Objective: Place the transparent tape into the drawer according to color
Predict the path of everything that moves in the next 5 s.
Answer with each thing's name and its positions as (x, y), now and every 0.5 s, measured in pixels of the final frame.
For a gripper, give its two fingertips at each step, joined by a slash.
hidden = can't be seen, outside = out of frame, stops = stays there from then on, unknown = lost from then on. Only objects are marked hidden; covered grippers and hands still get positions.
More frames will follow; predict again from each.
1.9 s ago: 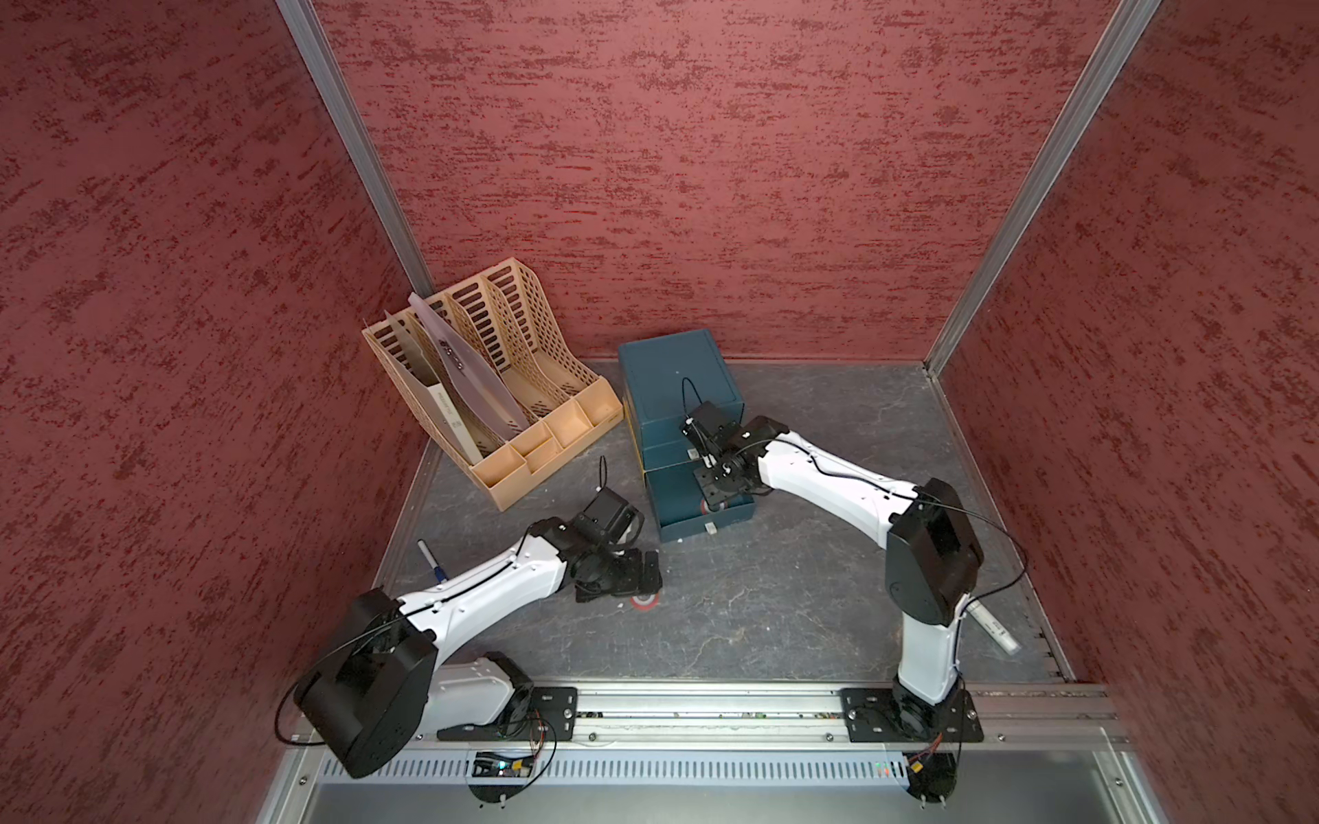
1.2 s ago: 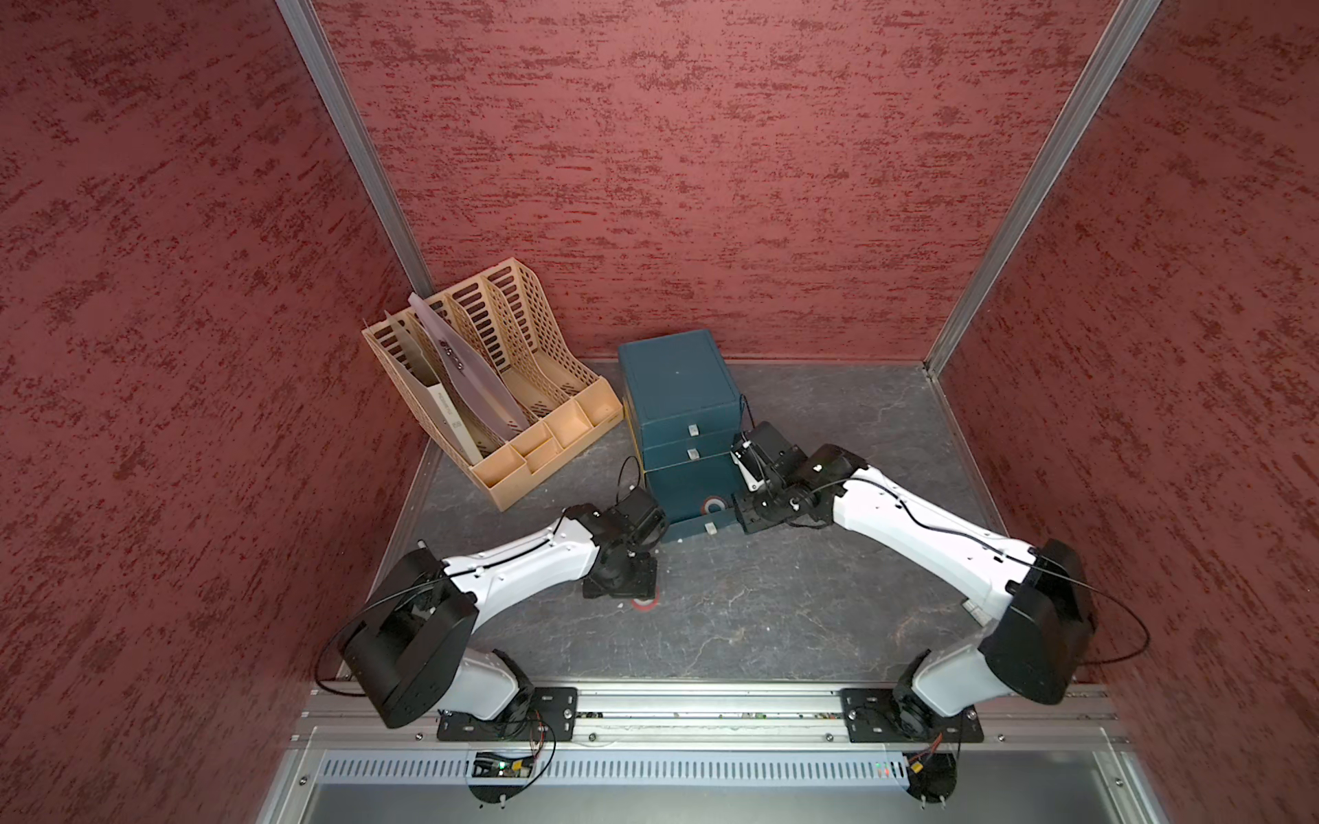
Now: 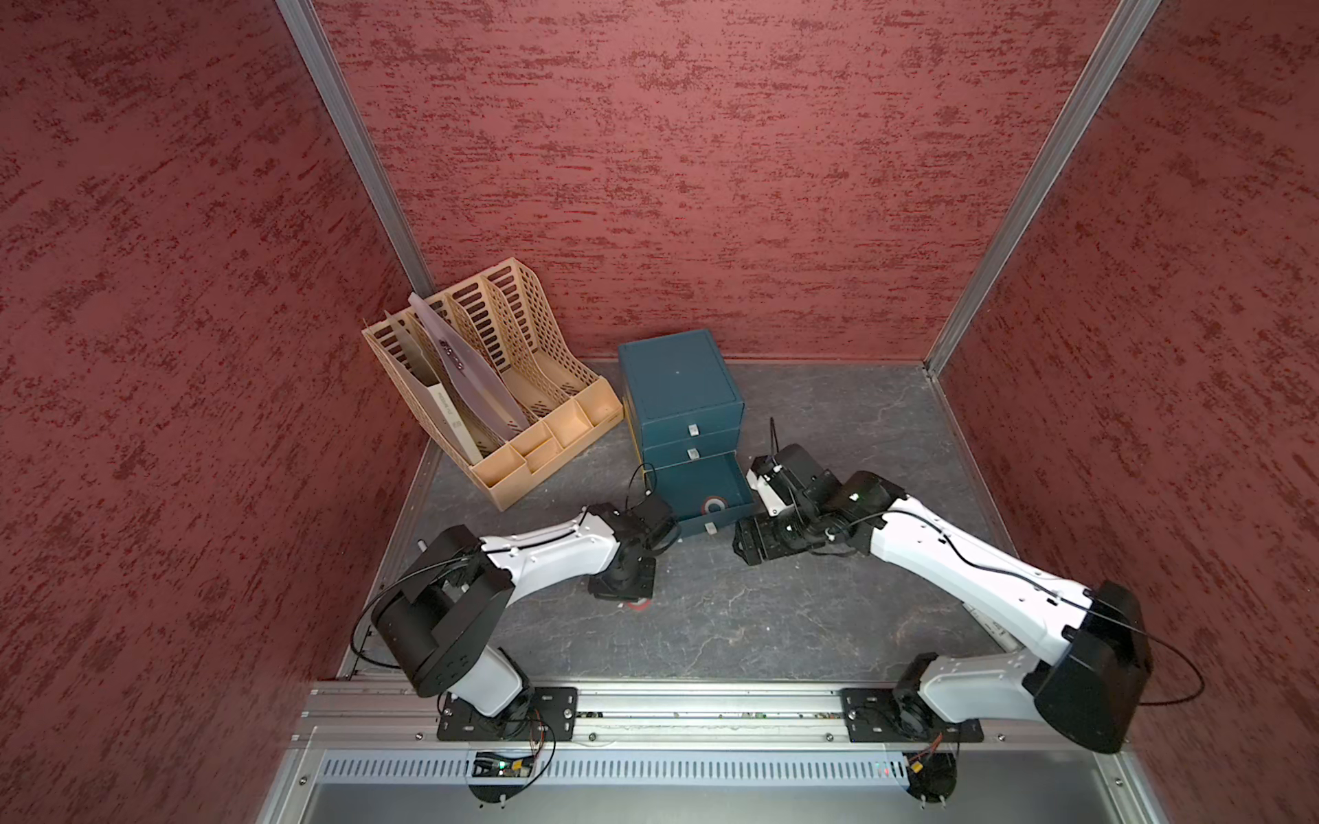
red-cored transparent tape roll: (639, 599) (639, 599) (658, 559) (681, 512) stops
robot's left gripper: (626, 595)/(630, 595) (625, 594)/(632, 595) (636, 555)/(643, 555) (658, 509)/(666, 509) (669, 495)/(676, 495) (655, 492)/(690, 495) (637, 473)/(692, 475) (608, 423)/(658, 412) (628, 415)/(654, 407) stops
robot's right gripper: (735, 549)/(778, 537) (735, 550)/(780, 538) (738, 550)/(784, 539) (745, 545)/(792, 537) (749, 543)/(797, 536) (748, 542)/(797, 535) (738, 546)/(785, 540) (716, 545)/(761, 535) (711, 543)/(756, 533) (708, 547)/(739, 537) (705, 542)/(723, 535)

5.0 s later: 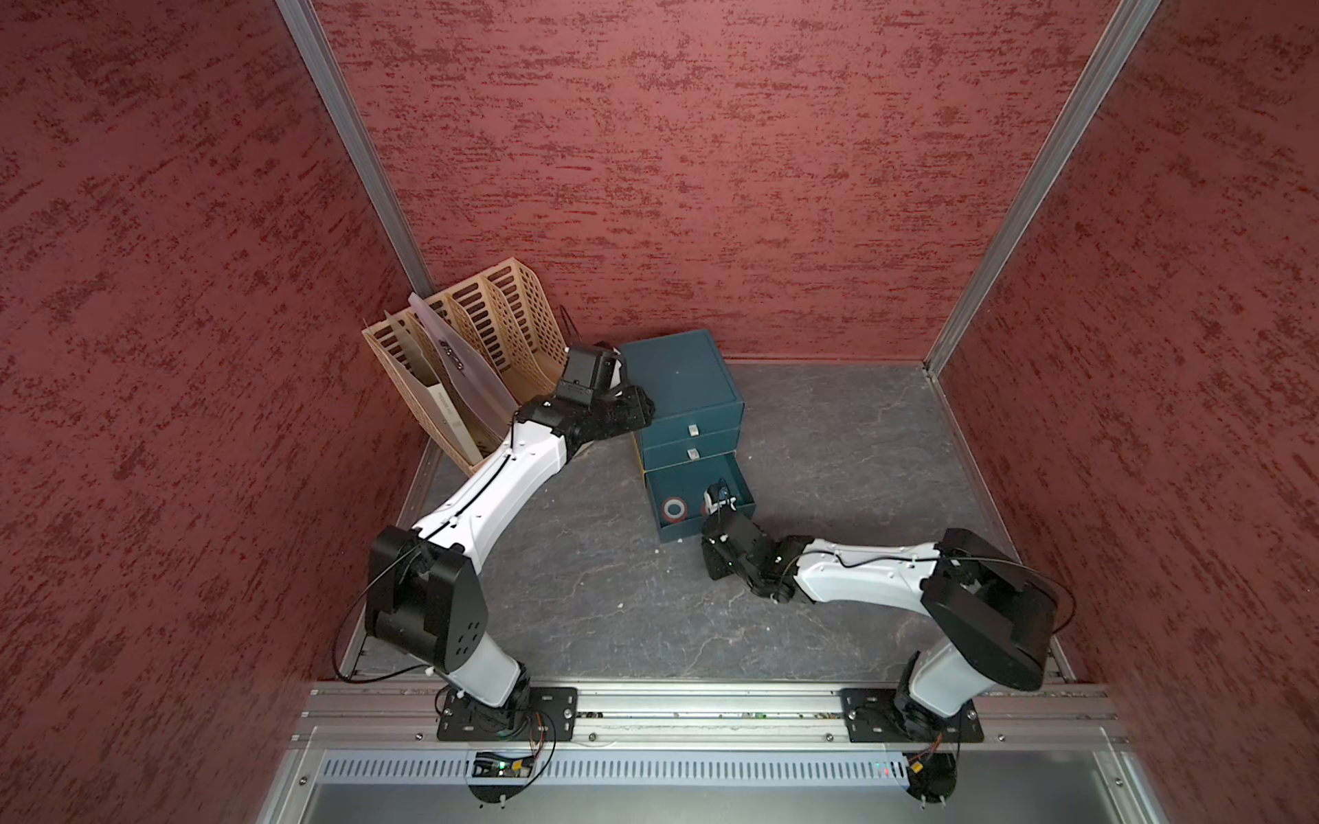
red-cored transparent tape roll: (674, 507) (674, 505) (671, 493) (667, 480) (664, 470) hidden hidden hidden hidden hidden hidden
teal drawer: (699, 496) (699, 494) (695, 484) (692, 472) (688, 458) (684, 450) stops
robot's left gripper: (632, 413)/(653, 407) (632, 414)/(653, 407) (633, 414)/(653, 409) (634, 415)/(654, 409) (635, 416)/(655, 410) (635, 416)/(656, 411) (632, 419)/(659, 412) (603, 417)/(647, 403) (570, 490)/(618, 483) (531, 477)/(581, 472) (508, 475)/(556, 471)
robot's right gripper: (705, 542)/(723, 536) (697, 526)/(715, 521) (689, 511)/(709, 505) (689, 489)/(711, 484) (684, 483)/(706, 478) (679, 474)/(701, 469) (677, 472)/(701, 468) (692, 485)/(734, 478) (739, 485)/(789, 474) (844, 448)/(898, 455) (849, 455)/(899, 462)

